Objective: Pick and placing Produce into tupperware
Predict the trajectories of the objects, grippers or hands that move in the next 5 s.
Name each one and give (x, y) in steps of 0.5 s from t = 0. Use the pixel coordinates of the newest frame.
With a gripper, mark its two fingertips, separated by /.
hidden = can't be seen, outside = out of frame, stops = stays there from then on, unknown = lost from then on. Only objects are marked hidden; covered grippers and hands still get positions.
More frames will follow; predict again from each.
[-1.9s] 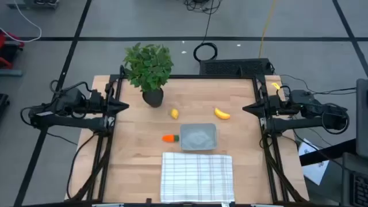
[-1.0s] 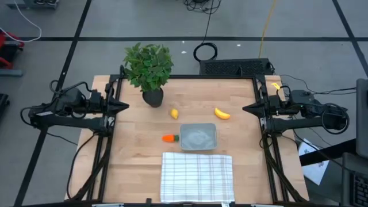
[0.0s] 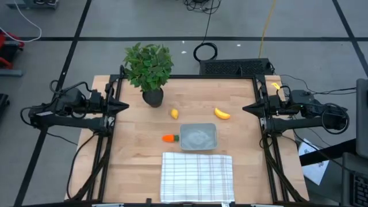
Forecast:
robot's left gripper: (130, 105)/(130, 107) (130, 105)/(130, 107) (130, 105)/(130, 107) (130, 105)/(130, 107) (130, 105)/(130, 107) (130, 105)/(130, 107) (130, 105)/(130, 107) (130, 105)/(130, 107) (130, 105)/(130, 107) (130, 105)/(130, 106) (142, 102)/(142, 103)

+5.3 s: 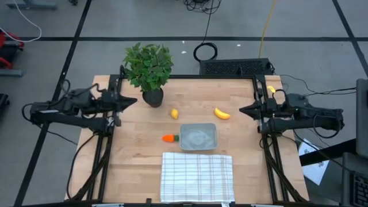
robot's left gripper: (137, 100)/(137, 100) (138, 105)/(138, 105) (144, 114)/(144, 114) (144, 112)/(144, 113) (154, 122)/(154, 122) (160, 128)/(160, 128) (166, 135)/(166, 135) (167, 133)/(167, 135) (169, 132)/(168, 136) (169, 127)/(169, 139) (170, 133)/(170, 145)
robot's right gripper: (240, 109)/(240, 109) (239, 112)/(239, 112) (235, 116)/(235, 116) stops

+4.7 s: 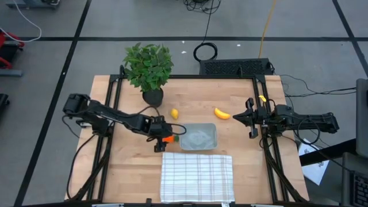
orange toy carrot: (170, 138) (170, 138) (171, 138) (171, 138) (169, 136) (164, 129) (168, 128) (181, 131) (194, 134) (198, 137) (199, 134)
robot's left gripper: (169, 131)/(169, 143) (170, 133)/(170, 145) (172, 134)/(171, 144) (171, 136)/(171, 142) (172, 134)/(171, 140) (164, 124)/(163, 131) (169, 123)/(169, 130) (183, 125)/(182, 132) (196, 130)/(195, 137) (197, 133)/(196, 139) (199, 131)/(199, 137)

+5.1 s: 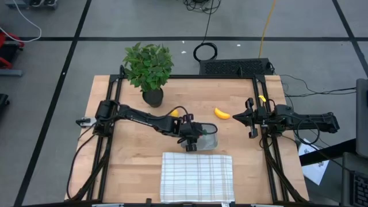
robot's left gripper: (199, 131)/(199, 137) (197, 132)/(198, 138) (196, 133)/(197, 139) (195, 134)/(196, 141) (195, 134)/(196, 141) (196, 134)/(197, 142) (195, 129)/(196, 138) (184, 126)/(184, 127) (181, 123)/(181, 123) (167, 118)/(167, 118) (158, 118)/(158, 118)

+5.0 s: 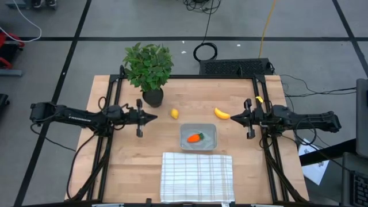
robot's right gripper: (231, 118)/(231, 118) (230, 111)/(230, 111) (229, 97)/(229, 97) (225, 95)/(225, 95) (221, 100)/(222, 100) (223, 108)/(225, 102) (222, 111)/(226, 103) (221, 114)/(225, 106) (219, 115)/(223, 107) (221, 118)/(224, 110) (221, 118)/(225, 110)

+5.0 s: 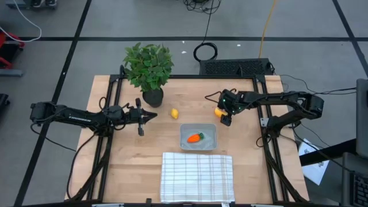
yellow toy banana: (221, 114) (221, 114) (221, 114) (221, 114) (221, 114) (221, 109) (219, 106) (214, 101) (207, 109) (201, 129) (201, 135)
robot's right gripper: (221, 118)/(225, 110) (220, 119)/(224, 111) (220, 118)/(224, 110) (220, 119)/(224, 112) (220, 117)/(221, 114) (219, 114)/(221, 110) (218, 112)/(219, 108) (214, 107)/(215, 102) (209, 115)/(209, 109) (206, 132)/(204, 127) (205, 138)/(203, 134)

